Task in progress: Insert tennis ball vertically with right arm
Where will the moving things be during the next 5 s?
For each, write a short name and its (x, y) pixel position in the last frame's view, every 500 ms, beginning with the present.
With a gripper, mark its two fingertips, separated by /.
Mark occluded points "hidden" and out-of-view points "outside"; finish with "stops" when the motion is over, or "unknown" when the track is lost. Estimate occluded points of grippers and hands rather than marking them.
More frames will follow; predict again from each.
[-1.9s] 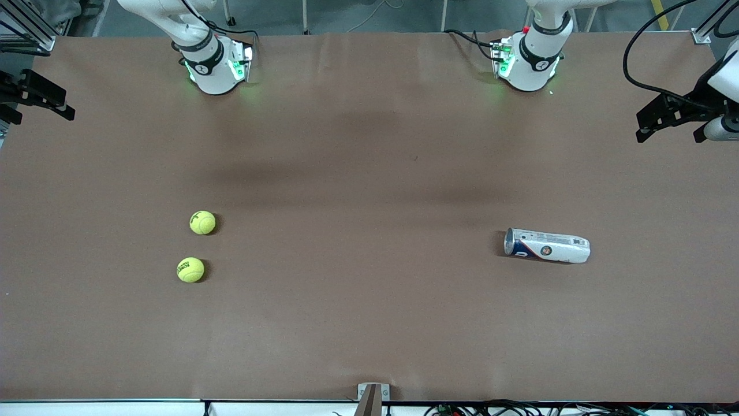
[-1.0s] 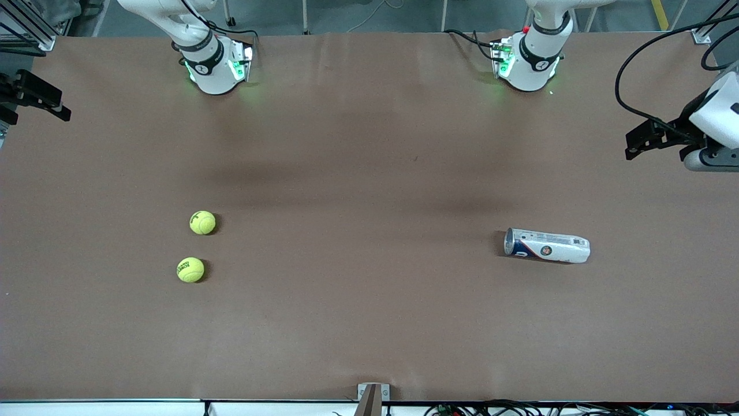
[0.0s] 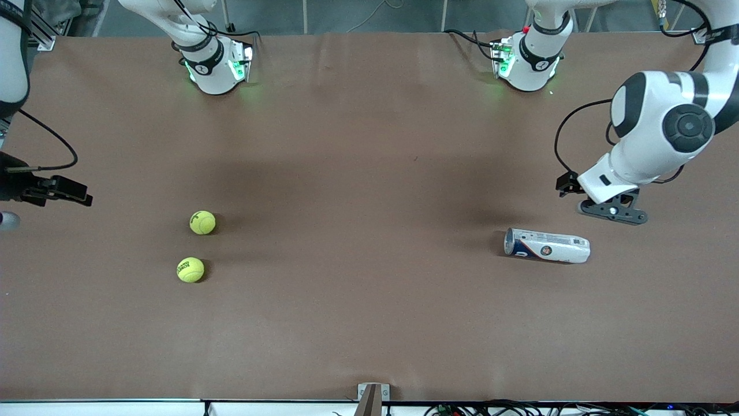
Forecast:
white and blue tennis ball can: (546, 245) (546, 245) (546, 245) (546, 245) (546, 245) (546, 245) (546, 246) (546, 246) (527, 251) (488, 256) (430, 262)
robot's left gripper: (561, 194)/(599, 202) (550, 201)/(581, 218) (561, 216)/(586, 240) (561, 225)/(579, 252) (557, 229)/(571, 257) (557, 233)/(567, 262) (555, 235)/(561, 264) (555, 237)/(558, 263) (551, 244)/(553, 265) (496, 250)/(503, 272) (434, 254)/(445, 276)
robot's right gripper: (47, 202)/(90, 202) (101, 217)/(138, 219) (145, 224)/(177, 226) (165, 222)/(196, 224) (181, 224)/(210, 226) (185, 222)/(213, 225) (189, 223)/(213, 225) (192, 222)/(211, 224) (185, 220)/(205, 224) (183, 218)/(202, 223) (188, 212)/(206, 222)

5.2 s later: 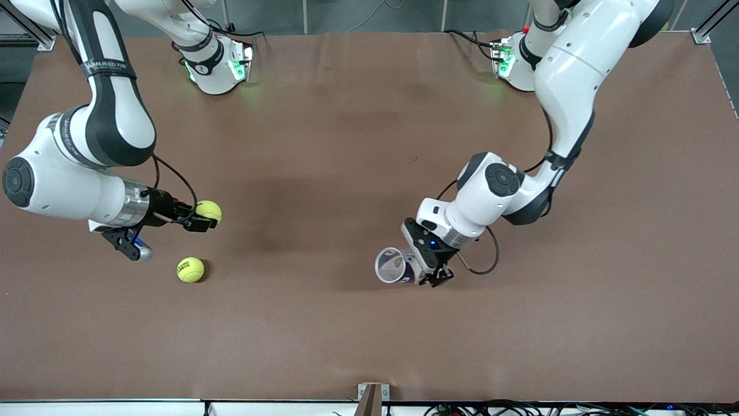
yellow tennis ball: (208, 214) (255, 211) (296, 217) (327, 229) (342, 234) (349, 238) (353, 245) (358, 252) stops
white and blue tennis ball can: (404, 266) (371, 258) (358, 250) stops
robot's left gripper: (408, 261)/(420, 283) (362, 257)/(375, 277) (348, 249)/(362, 267) stops
robot's right gripper: (199, 212)/(216, 223) (248, 203)/(261, 221) (294, 209)/(305, 230) (320, 223)/(330, 245) (334, 226)/(344, 247) (339, 227)/(349, 248) (337, 221)/(353, 252) (328, 229)/(343, 260) (262, 251)/(285, 274) (182, 261)/(214, 271) (158, 268)/(190, 271)

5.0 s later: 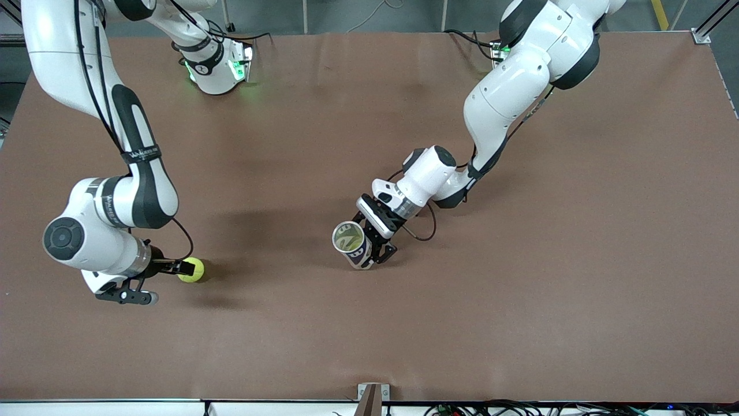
yellow tennis ball: (191, 269) (191, 269) (191, 269) (192, 269) (193, 268) (213, 261) (271, 245) (302, 237) (329, 224) (342, 227) (349, 235)
robot's right gripper: (158, 268)/(190, 272) (169, 266)/(200, 269) (171, 268)/(200, 271) (176, 268)/(198, 271) (179, 269)/(197, 271) (198, 258)/(216, 263) (260, 239)/(277, 250) (291, 229)/(305, 243) (319, 216)/(332, 232) (333, 214)/(346, 230) (337, 226)/(350, 242)

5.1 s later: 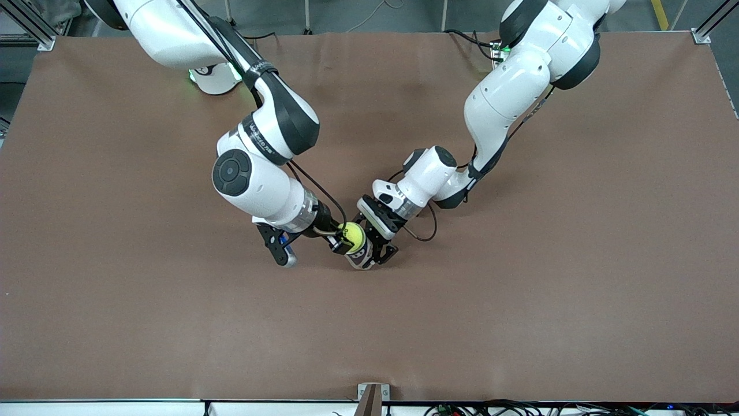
robot's left gripper: (347, 247)/(363, 266) (347, 247)/(363, 267) (349, 247)/(368, 269) (352, 243)/(372, 267) (369, 241)/(390, 264) (404, 251)/(428, 273) (482, 251)/(513, 273) (556, 245)/(594, 264) (596, 202)/(644, 213) (624, 173)/(678, 180) (642, 163)/(697, 168)
robot's right gripper: (338, 227)/(350, 245) (333, 226)/(352, 253) (270, 247)/(297, 267) (171, 249)/(205, 256) (100, 211)/(138, 212) (78, 181)/(121, 182) (80, 178)/(122, 179) (64, 168)/(107, 170) (59, 164)/(102, 167) (54, 161)/(98, 163) (46, 158)/(91, 160)

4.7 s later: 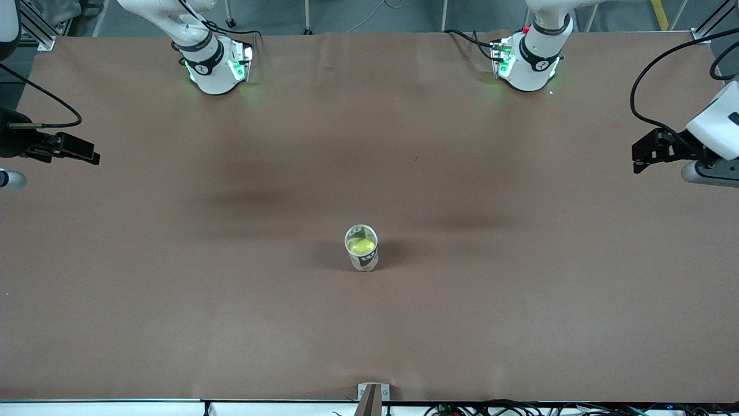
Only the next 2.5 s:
robot's left gripper: (634, 170)/(689, 176) (646, 156)/(701, 160) (633, 141)/(687, 139) (640, 133)/(691, 129) stops
robot's right gripper: (53, 159)/(97, 160) (42, 157)/(87, 159) (43, 152)/(88, 154) (47, 147)/(92, 149) (37, 137)/(84, 139) (33, 124)/(81, 125)

